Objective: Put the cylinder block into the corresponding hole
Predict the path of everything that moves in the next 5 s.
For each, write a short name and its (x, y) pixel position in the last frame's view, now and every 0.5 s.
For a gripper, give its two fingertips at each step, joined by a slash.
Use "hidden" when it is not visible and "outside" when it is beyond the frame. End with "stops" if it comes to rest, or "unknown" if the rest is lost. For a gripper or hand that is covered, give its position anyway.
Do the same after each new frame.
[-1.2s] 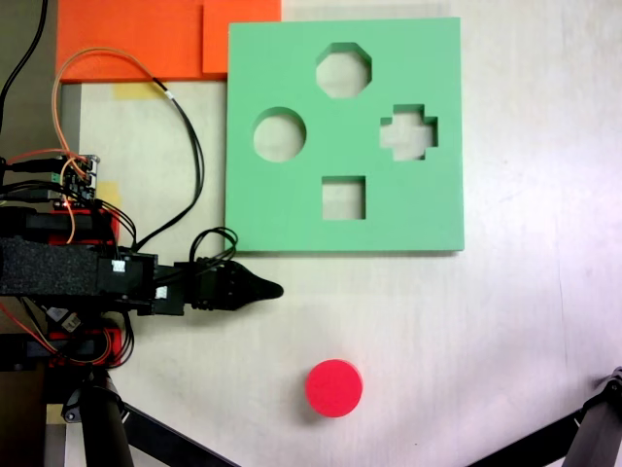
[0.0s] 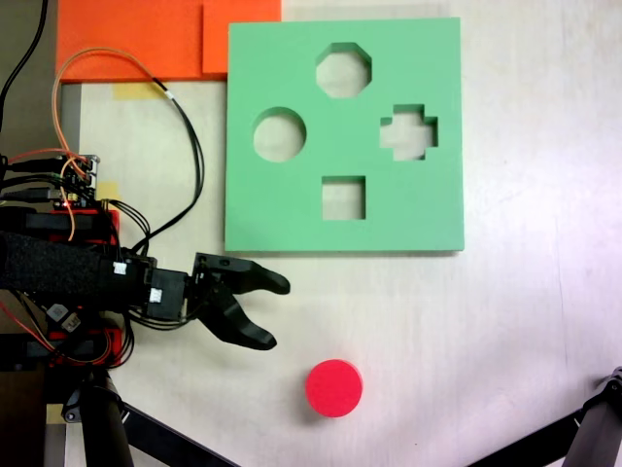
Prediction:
red cylinder block: (334, 387) (334, 387) (334, 387) (340, 375) (349, 356) (358, 336) (326, 204) (286, 136) (272, 122) (279, 116) (279, 121)
gripper: (279, 332)/(283, 293) (273, 370)/(287, 317) (299, 418)/(324, 339) (330, 440)/(358, 362) (349, 423)/(368, 373) (360, 381)/(375, 326) (352, 194)/(330, 145) (305, 143)/(270, 112) (307, 126)/(269, 101) (313, 122)/(275, 100) (317, 137)/(262, 104)

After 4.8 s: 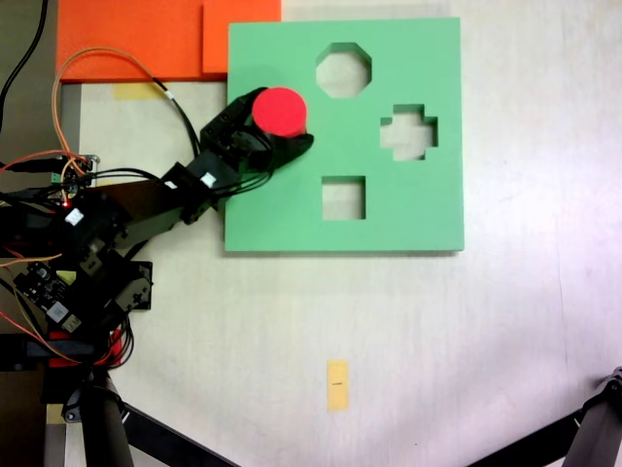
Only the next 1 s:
gripper: (314, 121)/(274, 98) (299, 136)/(243, 97) (306, 190)/(309, 180)

